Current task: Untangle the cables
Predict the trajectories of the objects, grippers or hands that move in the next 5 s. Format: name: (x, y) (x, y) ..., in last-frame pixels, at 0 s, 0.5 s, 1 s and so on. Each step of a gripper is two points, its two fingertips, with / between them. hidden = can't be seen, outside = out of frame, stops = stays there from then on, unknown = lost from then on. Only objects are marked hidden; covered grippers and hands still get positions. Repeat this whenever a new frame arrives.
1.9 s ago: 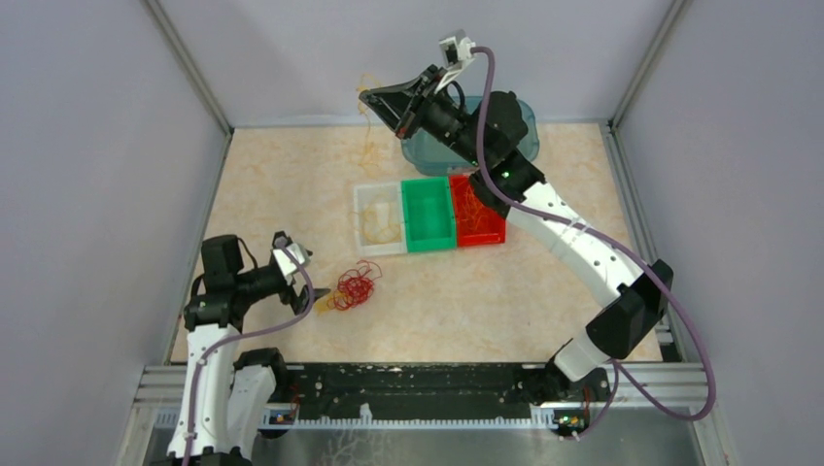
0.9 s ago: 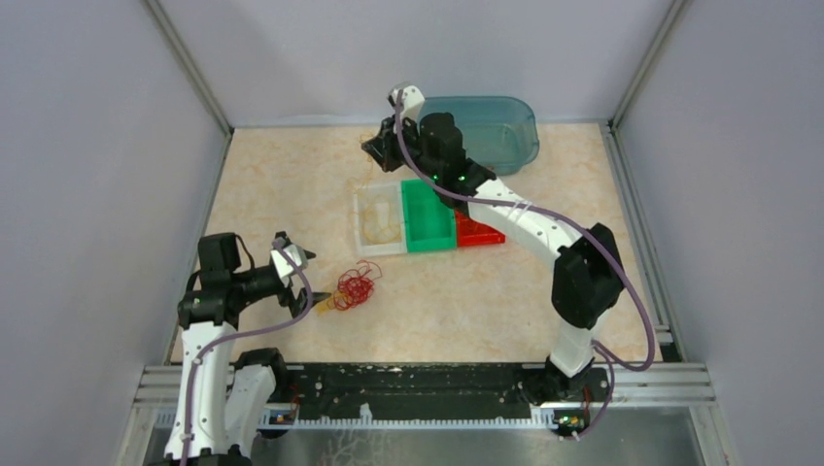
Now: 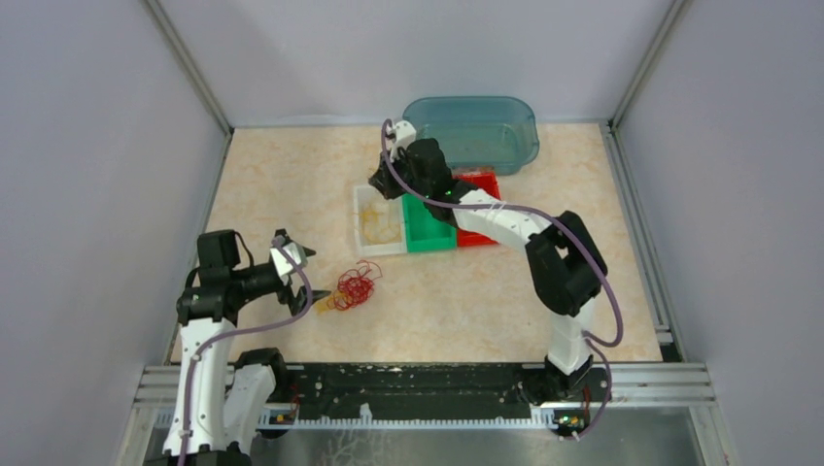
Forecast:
yellow cable: (331, 301) (331, 301) (331, 301) (329, 301) (326, 300) (340, 296) (355, 293) (355, 277) (352, 258) (336, 231) (298, 158)
tangled red cable: (355, 286) (355, 286) (355, 286) (353, 287) (348, 288) (360, 286) (373, 285) (380, 283) (387, 280) (392, 280) (399, 287)
robot's left gripper: (317, 254)/(331, 290) (316, 252)/(330, 290) (317, 253)/(331, 289) (312, 252)/(326, 282) (297, 242)/(314, 269) (309, 264)/(319, 294) (332, 283)/(335, 313) (345, 294)/(344, 303) (336, 260)/(336, 260) (307, 206)/(307, 206) (255, 137)/(255, 137)
robot's right gripper: (369, 181)/(370, 181) (370, 214)/(371, 213) (358, 200)/(377, 190) (354, 248)/(366, 234) (343, 296)/(347, 289) (364, 282)/(364, 282) (376, 285)/(377, 285) (379, 286)/(379, 285) (394, 287)/(394, 287) (419, 300)/(419, 300) (426, 302)/(426, 302)

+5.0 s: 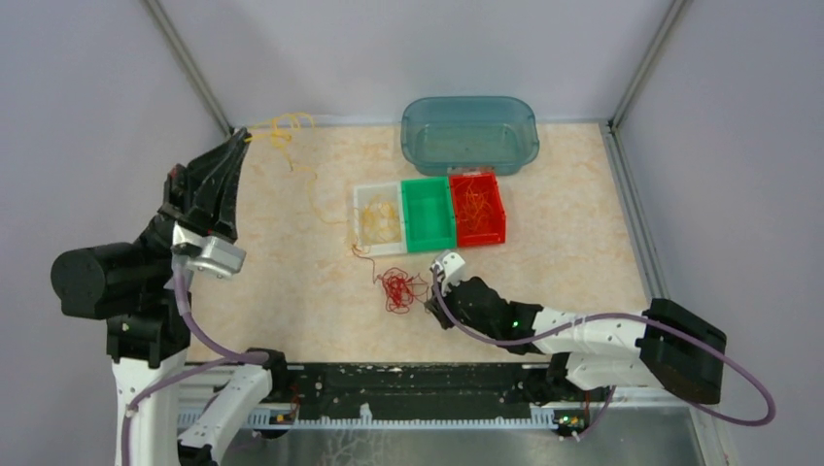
yellow cable: (295, 152) (226, 88) (235, 105) (287, 111) (308, 129) (339, 186) (369, 227) (358, 242) (349, 251) (328, 232) (312, 220)
tangled red cable: (399, 287) (408, 290) (417, 292) (417, 293) (418, 295) (418, 295) (418, 295) (418, 295) (418, 295) (418, 295) (406, 302)
robot's left gripper: (248, 130)/(248, 130) (115, 11)/(115, 11) outside (214, 27)/(214, 27) (244, 65)/(244, 65) (292, 143)/(293, 144) (330, 208)/(340, 232) (338, 220)/(344, 253) (343, 230)/(346, 242) (323, 205)/(323, 205) (295, 166)/(295, 166)
robot's right gripper: (426, 302)/(426, 301) (440, 307)/(440, 307) (448, 307)/(449, 307) (408, 274)/(435, 251) (352, 226)/(366, 204) (347, 200)/(348, 199) (345, 195)/(345, 194) (330, 203)/(330, 203) (322, 209)/(323, 209) (330, 212)/(348, 189) (358, 270)/(373, 247)

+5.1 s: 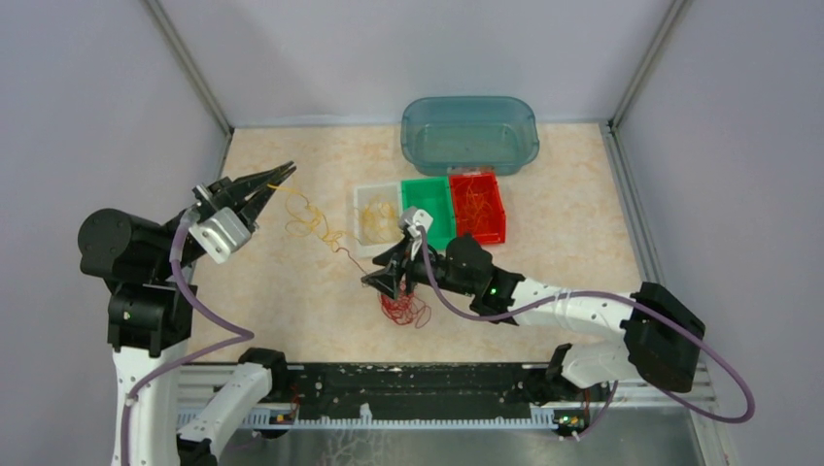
yellow cable: (309, 219) (306, 217) (301, 192) (316, 182) (368, 188) (381, 213) (381, 221) stops
tangled red cable: (402, 305) (382, 308) (380, 306) (380, 304) (384, 304) (385, 304) (386, 304) (386, 304) (397, 298) (369, 300) (348, 294)
robot's left gripper: (294, 163)/(294, 163) (291, 158)/(291, 158) (284, 148)/(284, 148) (303, 133)/(303, 133) (367, 160)/(367, 160) (383, 188)/(383, 188) (382, 209)/(382, 209) (373, 166)/(391, 196) (357, 184)/(368, 228) (371, 255)/(372, 290) (375, 262)/(375, 262)
robot's right gripper: (362, 275)/(371, 260) (348, 284)/(356, 268) (349, 275)/(349, 274) (389, 292)/(389, 292) (414, 292)/(414, 292) (422, 292)/(422, 292) (421, 290)/(421, 290) (418, 287)/(419, 287) (395, 263)/(395, 263) (367, 246)/(368, 245) (358, 249)/(368, 237)

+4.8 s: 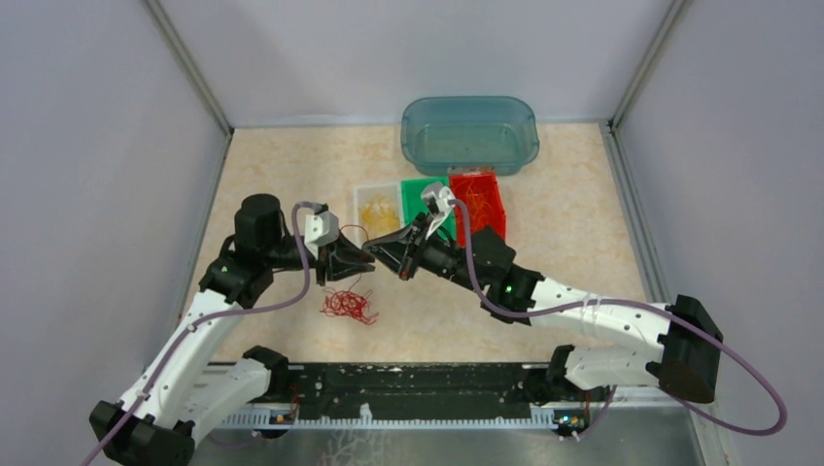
tangled red cable: (349, 299) (346, 289) (350, 283) (357, 288) (360, 277) (364, 264) (351, 244) (327, 236) (309, 250) (305, 259) (308, 261)
robot's left gripper: (375, 262)/(375, 267) (374, 251)/(374, 251) (373, 243)/(373, 243) (369, 222)/(369, 222) (359, 192)/(359, 192) (332, 143)/(332, 143) (240, 34)/(240, 34) outside outside (256, 32)/(256, 32) (252, 44)/(252, 44)
robot's right gripper: (363, 243)/(364, 243) (377, 278)/(392, 254) (352, 282)/(362, 262) (356, 279)/(360, 271) (366, 289)/(371, 281) (384, 305)/(390, 299) (407, 317)/(413, 312) (422, 315)/(434, 307) (413, 307)/(433, 282) (337, 288)/(353, 259) (307, 291)/(316, 269)

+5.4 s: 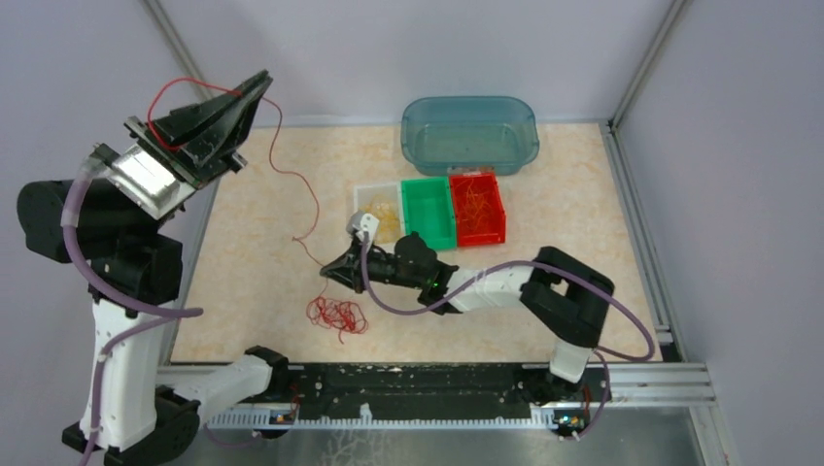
tangled red cable: (313, 263) (371, 275) (363, 293) (368, 292) (372, 279) (371, 281) (366, 285) (361, 290) stops
robot's left gripper: (268, 73)/(268, 73) (357, 228)/(357, 228) (362, 264)/(362, 264) (359, 255)/(359, 256) (363, 254)/(364, 257) (362, 252)/(362, 252) (358, 254)/(358, 255) (351, 252)/(352, 254) (350, 251)/(351, 254) (355, 252)/(355, 252) (358, 249)/(358, 249)
robot's right gripper: (320, 270)/(320, 270) (357, 237)/(357, 236) (358, 240)/(358, 240) (350, 245)/(350, 245) (342, 247)/(342, 246) (340, 248)/(340, 248) (338, 249)/(338, 249) (339, 248)/(339, 247) (338, 248)/(338, 248) (333, 252)/(336, 244) (363, 269)/(376, 241)

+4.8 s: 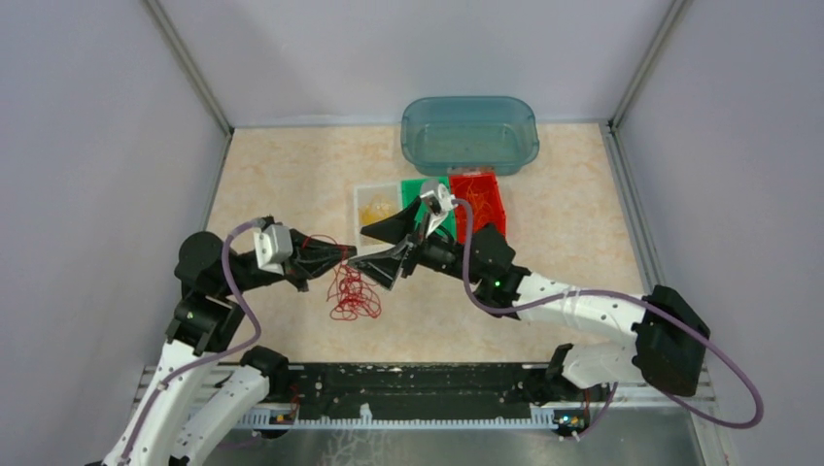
tangled red cable: (352, 290) (365, 287) (345, 285) (340, 276) (350, 268) (343, 254) (314, 236) (284, 229) (288, 228) (279, 221) (272, 215)
robot's left gripper: (357, 249)/(357, 249) (360, 250)/(360, 250) (361, 251)/(361, 251) (360, 246)/(360, 246) (353, 231)/(353, 231) (319, 161)/(319, 161) (241, 89)/(241, 89) (252, 93)/(252, 93) (283, 118)/(283, 118) (282, 115)/(282, 115) (243, 88)/(243, 88)
robot's right gripper: (348, 259)/(360, 229) (360, 278)/(371, 251) (341, 271)/(350, 250) (334, 282)/(343, 263) (359, 288)/(362, 282) (390, 308)/(393, 304) (413, 310)/(418, 305) (409, 298)/(430, 275) (318, 265)/(336, 229) (331, 288)/(341, 267) (356, 307)/(369, 287)

